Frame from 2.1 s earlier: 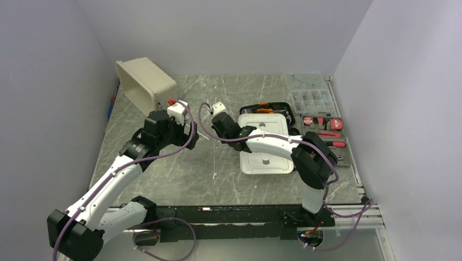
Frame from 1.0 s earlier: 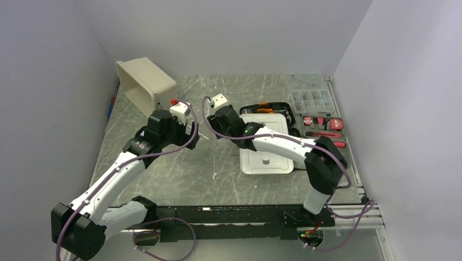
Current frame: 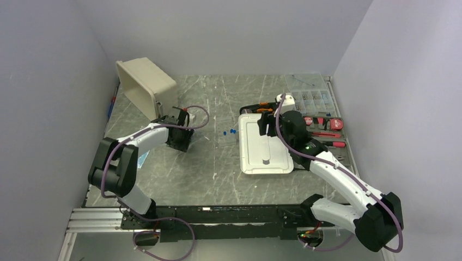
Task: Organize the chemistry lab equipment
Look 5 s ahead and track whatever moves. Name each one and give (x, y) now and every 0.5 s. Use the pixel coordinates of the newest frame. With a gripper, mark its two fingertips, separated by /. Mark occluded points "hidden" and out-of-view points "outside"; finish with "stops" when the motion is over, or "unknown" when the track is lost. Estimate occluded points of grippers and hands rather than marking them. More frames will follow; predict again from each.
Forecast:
blue-capped test tube: hidden hidden (190, 141) (196, 139) (203, 134) (211, 137) (212, 137) (212, 137) (212, 137) hidden hidden
robot's left gripper: (178, 148)/(186, 151) (179, 148)/(185, 150) (181, 149)/(184, 150) (187, 151)/(188, 151) (198, 143)/(198, 143) (207, 146)/(208, 147) (207, 147)/(208, 147) (207, 146)/(208, 147) (207, 147)/(207, 147) (188, 132)/(204, 143) (174, 127)/(193, 134)
robot's right gripper: (258, 121)/(272, 118) (259, 121)/(273, 118) (260, 122)/(274, 119) (259, 122)/(273, 120) (242, 129)/(254, 126) (218, 132)/(226, 128) (214, 135)/(219, 132) (214, 135)/(217, 134) (213, 134)/(214, 134) (219, 126)/(221, 124) (219, 129)/(221, 127)

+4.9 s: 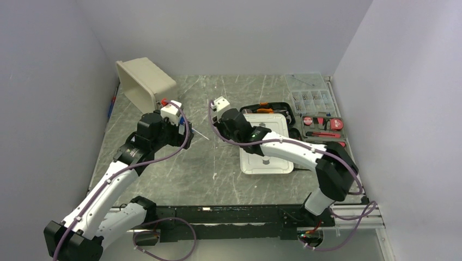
robot's left gripper: (174, 127)/(193, 134) (175, 127)/(194, 135) (175, 128)/(195, 135) (176, 128)/(195, 136) (176, 128)/(195, 136) (176, 128)/(195, 136) (177, 128)/(196, 136) (178, 129)/(196, 137) (181, 137)/(198, 144) (180, 143)/(192, 147) (180, 144)/(189, 146)
robot's right gripper: (219, 128)/(221, 127) (216, 129)/(218, 127) (217, 130)/(219, 128) (218, 132)/(220, 131) (218, 133)/(220, 131) (219, 134)/(221, 133) (218, 135)/(222, 132) (217, 136)/(222, 132) (218, 125)/(225, 121) (250, 123)/(258, 120) (252, 123)/(260, 120)

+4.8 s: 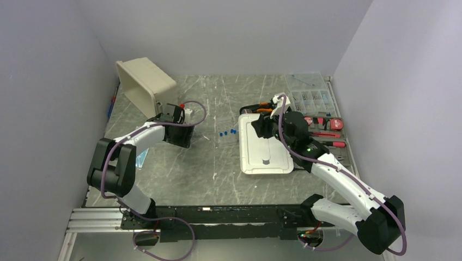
blue-capped test tube: hidden (187, 137) (187, 137) (195, 143) (200, 143) (208, 142) (214, 143) (216, 144) (216, 144) (216, 144) hidden
robot's left gripper: (179, 143)/(189, 146) (179, 144)/(188, 146) (181, 145)/(185, 146) (187, 148)/(188, 149) (194, 152)/(196, 153) (204, 149)/(205, 150) (210, 152)/(211, 153) (211, 152)/(212, 153) (211, 151)/(212, 152) (211, 151)/(212, 152) (203, 143)/(215, 155)
robot's right gripper: (252, 122)/(260, 119) (251, 124)/(260, 121) (252, 124)/(260, 121) (253, 125)/(261, 122) (251, 127)/(259, 124) (234, 135)/(242, 132) (222, 137)/(228, 135) (219, 139)/(223, 137) (218, 139)/(221, 138) (218, 141)/(219, 140) (221, 136)/(223, 135)

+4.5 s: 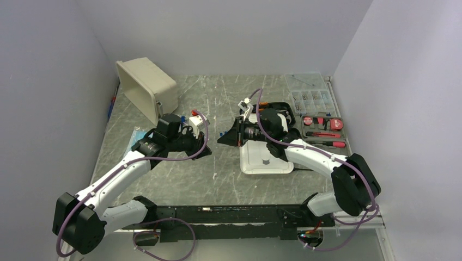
robot's left gripper: (211, 151)/(212, 152) (202, 142)/(214, 154) (180, 131)/(198, 139) stops
robot's right gripper: (218, 140)/(219, 140) (222, 135)/(223, 134) (230, 115)/(232, 114) (232, 119)/(235, 118) (231, 122)/(233, 121) (232, 123)/(234, 122) (231, 124)/(234, 123) (231, 124)/(233, 123) stops

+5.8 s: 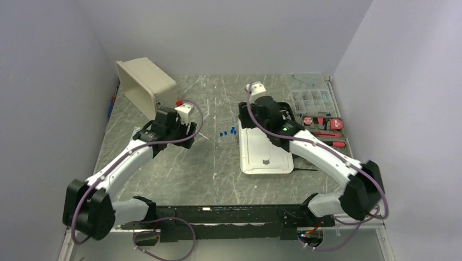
robot's left gripper: (180, 135)/(194, 140) (186, 139)/(195, 143) (185, 136)/(194, 140) (184, 137)/(192, 140) (188, 140)/(190, 141) (188, 146)/(189, 146) (204, 144)/(205, 145) (210, 146)/(211, 147) (211, 147)/(211, 148) (211, 147)/(211, 148) (204, 138)/(216, 153)
robot's right gripper: (239, 116)/(250, 112) (261, 121)/(272, 119) (261, 121)/(272, 119) (261, 123)/(273, 120) (262, 123)/(274, 120) (261, 123)/(273, 120) (232, 135)/(240, 131) (214, 140)/(220, 136) stops

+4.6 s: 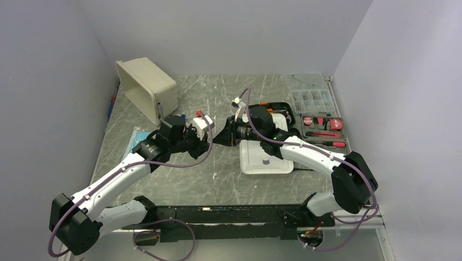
blue-capped test tube: (212, 143) hidden hidden hidden hidden hidden hidden hidden hidden hidden (229, 130)
robot's left gripper: (211, 146)/(211, 147) (201, 136)/(214, 150) (180, 127)/(199, 136) (180, 129)/(199, 138) (180, 129)/(199, 138) (180, 129)/(199, 138) (180, 129)/(199, 138) (180, 130)/(199, 138) (180, 130)/(199, 138) (168, 126)/(187, 132) (140, 110)/(160, 110)
robot's right gripper: (213, 140)/(214, 139) (219, 131)/(221, 130) (228, 110)/(231, 109) (224, 118)/(227, 117) (226, 122)/(228, 121) (227, 126)/(229, 124) (227, 127)/(229, 125) (227, 127)/(229, 126) (226, 128)/(231, 125) (225, 124)/(231, 121) (238, 121)/(246, 117)

